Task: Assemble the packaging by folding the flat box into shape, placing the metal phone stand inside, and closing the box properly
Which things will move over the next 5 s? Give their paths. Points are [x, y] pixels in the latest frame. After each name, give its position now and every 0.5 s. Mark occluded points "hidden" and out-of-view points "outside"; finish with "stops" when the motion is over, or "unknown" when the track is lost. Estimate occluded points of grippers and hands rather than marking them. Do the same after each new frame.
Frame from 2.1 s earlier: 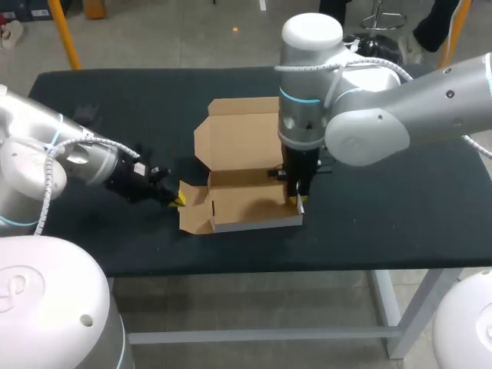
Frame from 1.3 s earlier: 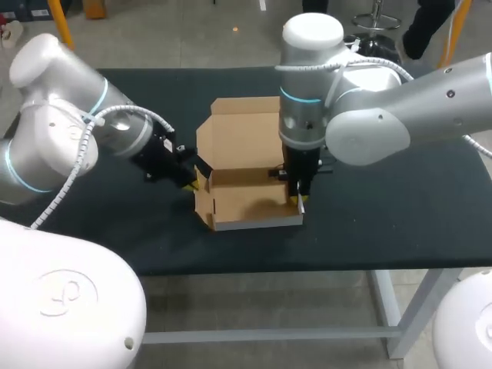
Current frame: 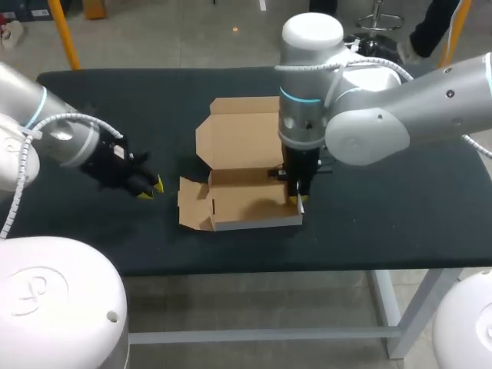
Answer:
robot's left gripper: [152, 190] [153, 199] [164, 204] [179, 201] [187, 194] [191, 192] [195, 192] [193, 194] [192, 196] [199, 193] [203, 192]

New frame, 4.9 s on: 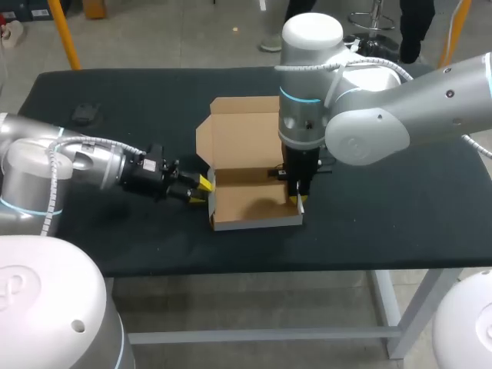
robot's left gripper: [202, 192] [206, 192] [208, 192] [211, 194] [212, 194] [215, 198] [215, 198] [213, 198] stops

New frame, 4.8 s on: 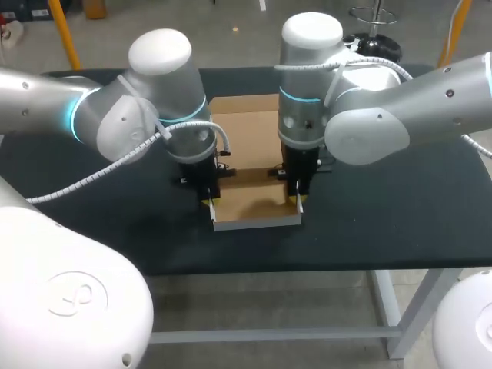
cardboard box: [251, 162] [249, 162] [248, 161] [248, 161] [245, 162] [242, 162] [238, 162] [235, 160] [233, 160] [236, 160] [239, 160]
robot's left gripper: [210, 200] [210, 199] [210, 199] [208, 200] [205, 201] [200, 200] [196, 198] [195, 198] [193, 197] [197, 197] [200, 198]
robot's right gripper: [300, 198] [300, 198] [295, 190] [313, 181] [327, 184] [330, 178] [352, 190] [354, 192] [352, 191] stops

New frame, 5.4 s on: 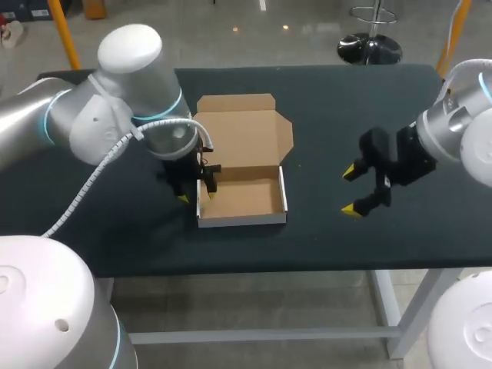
robot's left gripper: [198, 194] [197, 190] [183, 192] [161, 197] [137, 196] [120, 192] [109, 194] [111, 197] [112, 199] [114, 198] [118, 195]
robot's right gripper: [350, 191] [350, 191] [354, 185] [363, 182] [382, 179] [400, 180] [410, 182] [417, 184] [423, 183] stops

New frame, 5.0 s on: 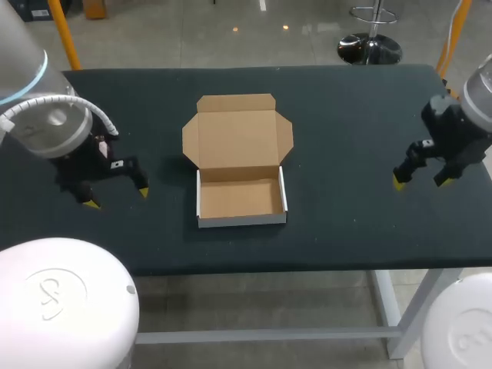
robot's left gripper: [118, 195] [123, 194] [109, 188] [106, 185] [106, 185] [103, 182] [94, 180] [86, 175] [81, 167] [79, 159] [79, 157]

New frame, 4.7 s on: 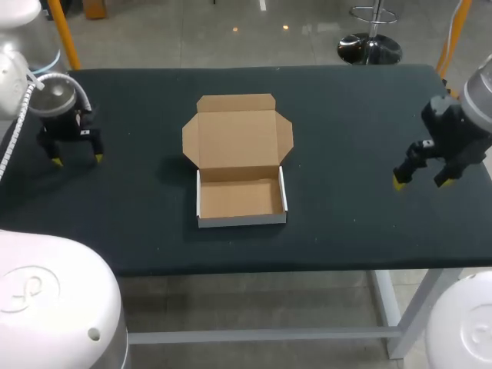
robot's left gripper: [78, 158] [79, 157] [77, 153] [74, 148] [72, 143] [71, 139] [74, 133] [75, 129] [76, 125] [77, 122] [79, 120]

